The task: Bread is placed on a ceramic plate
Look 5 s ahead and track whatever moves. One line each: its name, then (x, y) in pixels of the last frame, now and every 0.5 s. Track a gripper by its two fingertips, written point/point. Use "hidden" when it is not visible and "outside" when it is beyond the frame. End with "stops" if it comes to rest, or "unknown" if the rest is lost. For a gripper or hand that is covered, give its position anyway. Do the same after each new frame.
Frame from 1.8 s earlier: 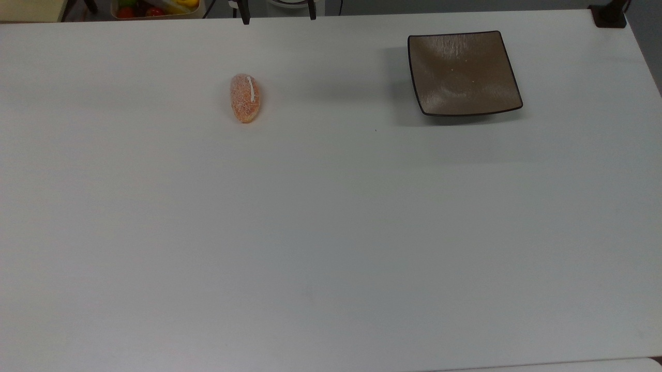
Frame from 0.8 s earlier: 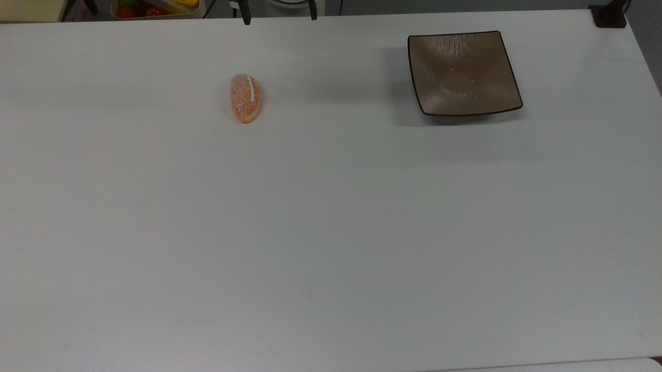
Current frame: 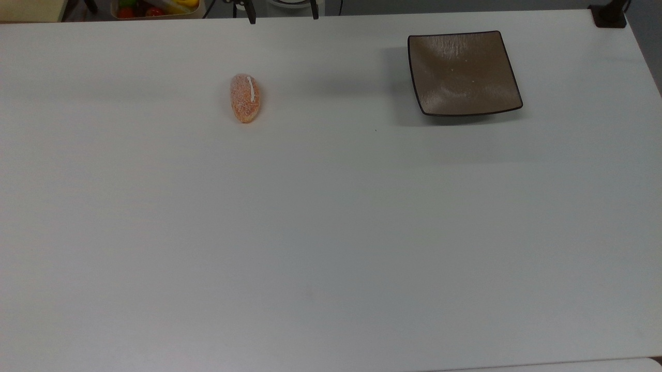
oval bread roll: (245, 98) (245, 98) (245, 98) (245, 98) (245, 98) (245, 98) (247, 98) (249, 97) (249, 88) (257, 56) (323, 33)
gripper: (256, 11)/(313, 6) (257, 6)/outside (240, 7)/outside (235, 39)/(280, 33) (229, 64)/(272, 59) (227, 86)/(268, 82) (229, 100)/(269, 97) (237, 103)/(263, 101) (242, 91)/(254, 90) (250, 55)/(264, 53) (307, 27)/(322, 25)

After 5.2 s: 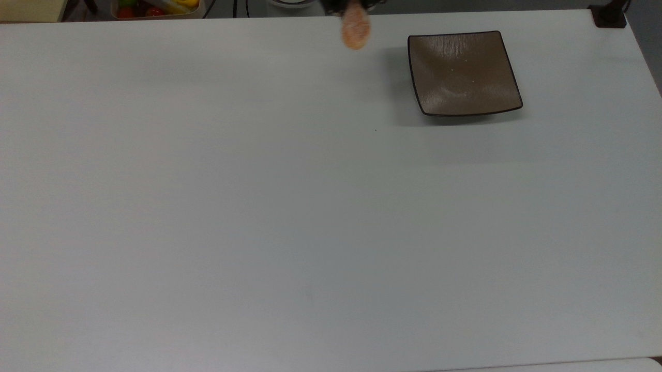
oval bread roll: (356, 25) (431, 9) (452, 33) (463, 54) (464, 68) (462, 73) stops
gripper: (345, 20)/(360, 17) (417, 4)/(432, 1) (447, 32)/(462, 28) (451, 60)/(465, 56) (454, 72)/(468, 68) (447, 83)/(468, 78) (441, 82)/(479, 73) (448, 72)/(488, 63) (433, 36)/(478, 30) (380, 6)/(434, 8) (329, 12)/(385, 16)

